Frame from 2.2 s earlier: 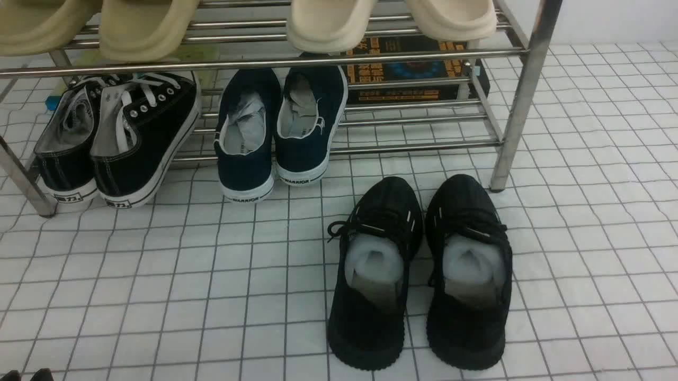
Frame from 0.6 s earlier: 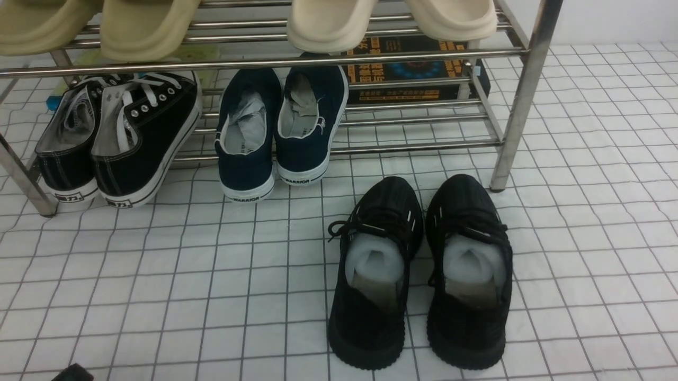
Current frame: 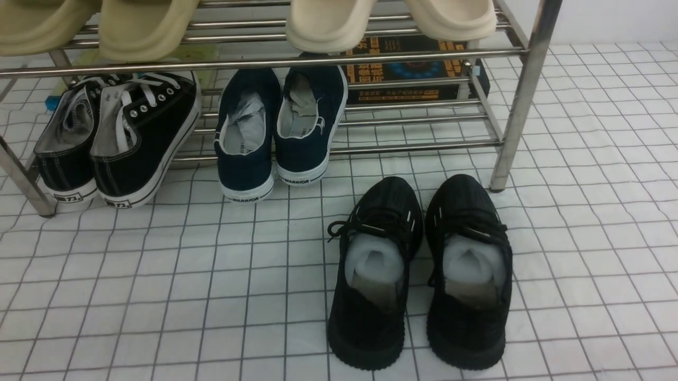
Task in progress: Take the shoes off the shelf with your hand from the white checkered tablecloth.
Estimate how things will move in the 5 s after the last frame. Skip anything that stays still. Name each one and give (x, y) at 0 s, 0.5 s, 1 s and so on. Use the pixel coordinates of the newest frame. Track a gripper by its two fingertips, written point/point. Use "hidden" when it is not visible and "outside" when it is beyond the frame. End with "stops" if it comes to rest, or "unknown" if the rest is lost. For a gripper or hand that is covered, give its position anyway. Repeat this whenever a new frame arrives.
black canvas sneaker with white laces: (76, 138) (76, 138) (76, 138) (76, 137) (77, 134) (78, 131) (70, 132) (21, 182) (34, 234) (46, 286) (49, 296)
robot's left gripper: outside outside outside (5, 158)/(34, 130) (22, 175)/(50, 146) (59, 175)/(71, 165) (49, 175)/(51, 174) outside outside outside (72, 149)/(108, 130)

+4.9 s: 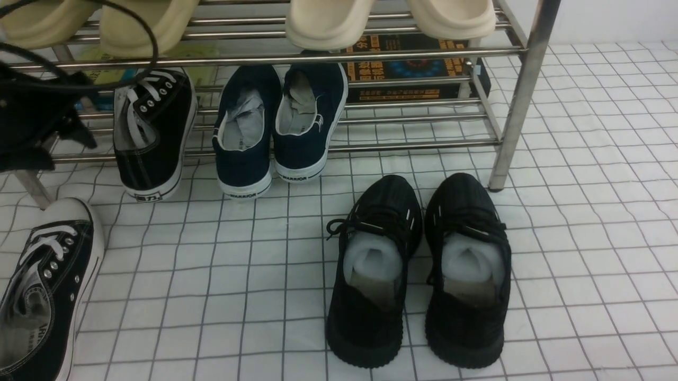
black canvas sneaker with white laces: (155, 131) (155, 131) (139, 148) (119, 236) (122, 282) (126, 294) stops
robot's left gripper: (50, 163)/(88, 143) (109, 163)/(137, 146) (111, 178)/(112, 177) (75, 276)/(77, 275) (77, 313)/(79, 312) (69, 310)/(87, 302) outside/(3, 290) (27, 319)/(27, 318) (26, 329)/(28, 329) (8, 367)/(12, 366) outside

